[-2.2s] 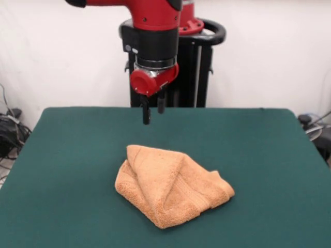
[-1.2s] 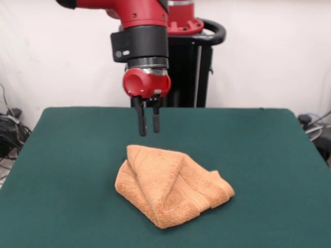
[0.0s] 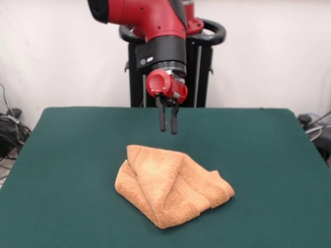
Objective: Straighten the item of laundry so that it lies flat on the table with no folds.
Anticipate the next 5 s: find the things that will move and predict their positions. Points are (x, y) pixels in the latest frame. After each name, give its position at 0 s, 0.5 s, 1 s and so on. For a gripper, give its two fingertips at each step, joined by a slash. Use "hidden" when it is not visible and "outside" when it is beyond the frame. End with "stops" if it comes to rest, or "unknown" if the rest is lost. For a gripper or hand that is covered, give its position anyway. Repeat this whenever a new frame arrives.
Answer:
gripper: (175, 132)/(169, 130) (167, 133)/(160, 129) (167, 137)/(161, 135) (166, 152)/(161, 152) (165, 155)/(160, 154) (164, 155)/(159, 154) (151, 154)/(145, 152) (149, 138)/(142, 134) (141, 125)/(133, 118) (137, 125)/(128, 117) (139, 129)/(131, 123)

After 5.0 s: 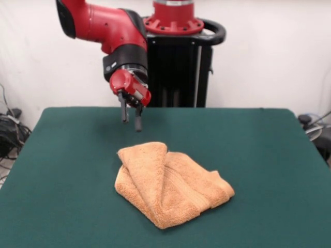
gripper: (139, 129)/(131, 123) (139, 133)/(131, 127) (140, 134)/(131, 129) (140, 143)/(132, 139) (140, 150)/(133, 146) (143, 153)/(136, 149) (145, 154)/(138, 150) (143, 156)/(136, 153) (142, 159)/(136, 156) (144, 161)/(138, 159) (141, 162)/(140, 162)

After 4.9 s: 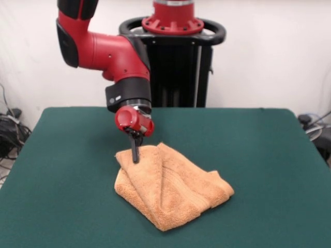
orange towel: (167, 185) (167, 186) (166, 185) (161, 178) (156, 164) (155, 153) (155, 142) (155, 130) (140, 125) (148, 119) (153, 106)
gripper: (141, 162)/(140, 162) (142, 165)/(142, 165) (133, 169)/(133, 169) (126, 138)/(126, 138) (130, 114)/(130, 114) (133, 97)/(133, 97) (132, 79)/(132, 79) (129, 60)/(129, 60) (127, 50)/(127, 50) (142, 38)/(142, 38) (147, 15)/(147, 15)

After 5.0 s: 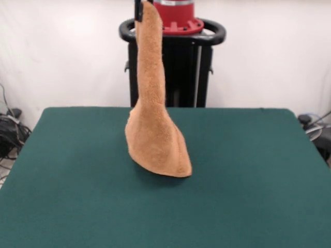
orange towel: (154, 106) (141, 109) (153, 111) (140, 115) (141, 131) (123, 141) (128, 137) (133, 142) (145, 141) (154, 139) (158, 138)
gripper: (147, 21)/(147, 21) (143, 3)/(143, 3) outside outside (134, 13)/(134, 13) (127, 42)/(127, 42) (131, 52)/(131, 52) (133, 62)/(133, 62) (150, 60)/(150, 60) (164, 55)/(164, 55) (173, 63)/(173, 63)

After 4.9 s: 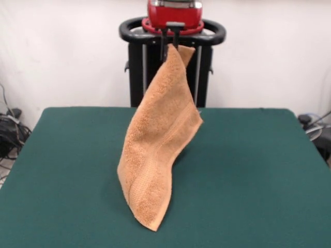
orange towel: (158, 137) (159, 141) (170, 142) (165, 143) (161, 152) (159, 159) stops
gripper: (174, 64)/(174, 64) (186, 70)/(186, 70) (190, 69)/(190, 69) (182, 71)/(182, 71) (196, 74)/(183, 73) (211, 69)/(195, 67) (206, 70)/(191, 67) (194, 82)/(178, 78) (185, 100)/(169, 95) (181, 109)/(166, 105) (182, 121)/(168, 116)

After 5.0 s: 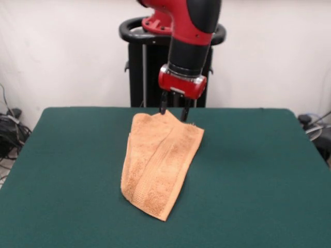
gripper: (181, 119)/(167, 114) (189, 125)/(176, 119) (201, 127)/(189, 122) (203, 129)/(191, 123) (208, 128)/(195, 123) (214, 130)/(202, 124) (215, 134)/(205, 126) (213, 133)/(204, 125) (200, 135)/(192, 127) (189, 138)/(181, 129) (185, 137)/(177, 128)

